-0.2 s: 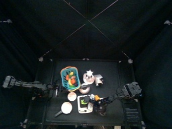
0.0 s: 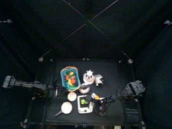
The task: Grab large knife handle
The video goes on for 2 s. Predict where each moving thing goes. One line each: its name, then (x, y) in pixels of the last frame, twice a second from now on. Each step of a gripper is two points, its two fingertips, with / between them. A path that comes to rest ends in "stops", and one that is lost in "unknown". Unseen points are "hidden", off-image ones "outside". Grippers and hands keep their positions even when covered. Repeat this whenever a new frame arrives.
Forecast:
robot's right gripper: (83, 104)/(85, 98) (94, 101)/(97, 96) (106, 102)/(109, 97) (110, 101)/(114, 97) (110, 101)/(113, 96)

